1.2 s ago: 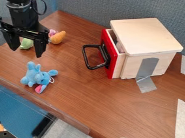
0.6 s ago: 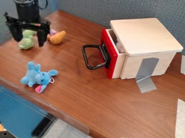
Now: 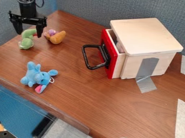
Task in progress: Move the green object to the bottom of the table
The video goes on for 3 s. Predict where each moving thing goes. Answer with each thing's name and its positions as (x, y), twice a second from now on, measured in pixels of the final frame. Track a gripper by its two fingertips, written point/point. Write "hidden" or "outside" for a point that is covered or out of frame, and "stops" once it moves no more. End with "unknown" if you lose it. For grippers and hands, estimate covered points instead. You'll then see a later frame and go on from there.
green plush toy: (27, 39) (27, 39) (29, 33) (48, 50) (71, 73) (95, 102) (96, 107)
black robot gripper: (19, 34)/(39, 37) (17, 44)/(36, 47) (21, 41)/(35, 43) (40, 57)/(54, 62) (62, 80)/(76, 88) (84, 107)/(98, 117) (79, 109)/(99, 122)

